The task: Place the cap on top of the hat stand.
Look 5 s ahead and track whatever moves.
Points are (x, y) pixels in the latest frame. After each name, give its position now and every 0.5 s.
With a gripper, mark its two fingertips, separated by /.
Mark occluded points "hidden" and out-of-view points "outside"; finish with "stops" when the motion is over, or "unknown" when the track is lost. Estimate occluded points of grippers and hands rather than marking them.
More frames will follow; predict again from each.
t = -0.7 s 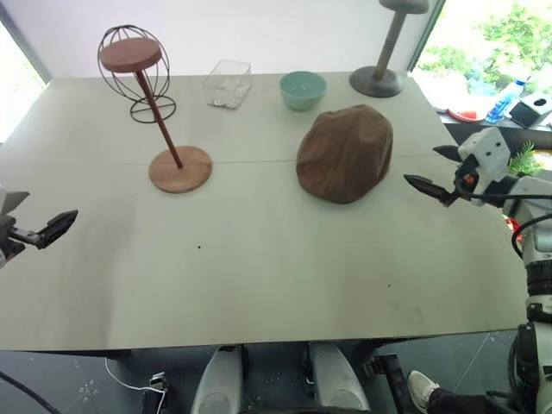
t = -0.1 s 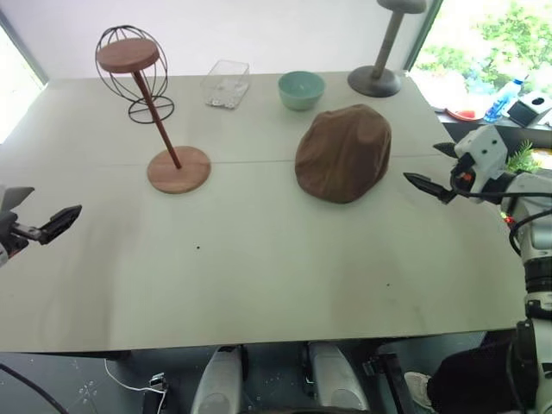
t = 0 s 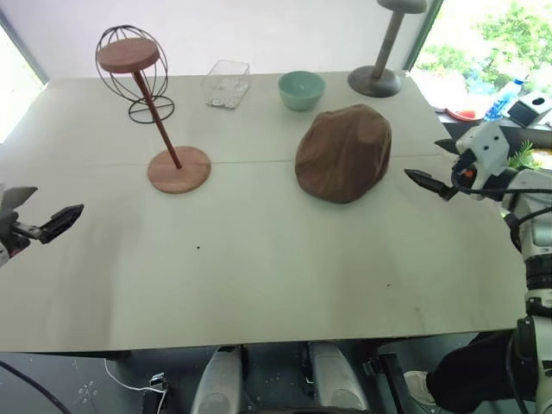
brown flat cap: (344, 154) (344, 154) (344, 154) (344, 154) (346, 152) (348, 150) (304, 116) (193, 33) (123, 21) (104, 70) (118, 82)
left gripper: (38, 188)/(85, 204) (136, 177)/(159, 208) (205, 167)/(212, 207) (216, 162)/(223, 201) (215, 157)/(224, 196) (211, 152)/(221, 192) (208, 148)/(219, 187) outside outside (8, 103)/(0, 151) (24, 100)/(0, 150)
right gripper: (433, 141)/(404, 170) (390, 152)/(356, 188) (358, 167)/(326, 199) (346, 168)/(326, 193) (337, 166)/(327, 185) (336, 170)/(332, 178) (301, 132)/(298, 138) (203, 43)/(201, 51) (139, 31)/(138, 39) (121, 78)/(119, 86) (122, 78)/(123, 108)

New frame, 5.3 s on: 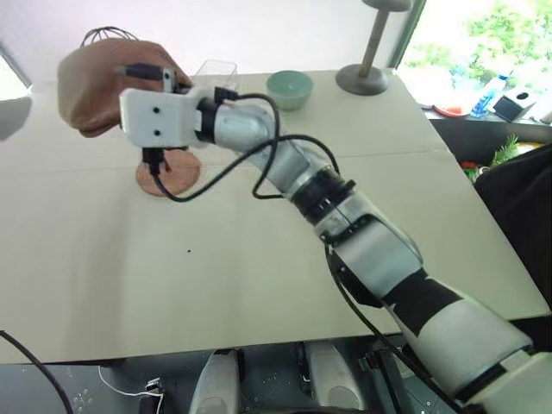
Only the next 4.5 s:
brown flat cap: (123, 85) (123, 86) (131, 85) (130, 81) (130, 77) (130, 68) (121, 54) (136, 94) stops
left gripper: (32, 97)/(0, 148) (48, 84)/(93, 116) (106, 84)/(143, 142) (104, 84)/(134, 123) (101, 84)/(125, 104) (106, 73)/(109, 90) (78, 64)/(83, 76) (95, 109)/(105, 130) (28, 159)/(66, 192) (0, 181)/(25, 216)
right gripper: (114, 69)/(119, 121) (227, 92)/(217, 141) (309, 78)/(298, 116) (312, 82)/(300, 116) (316, 86)/(302, 117) (317, 91)/(303, 120) (318, 93)/(304, 122) (321, 66)/(309, 98) (318, 82)/(307, 110) (319, 91)/(310, 116)

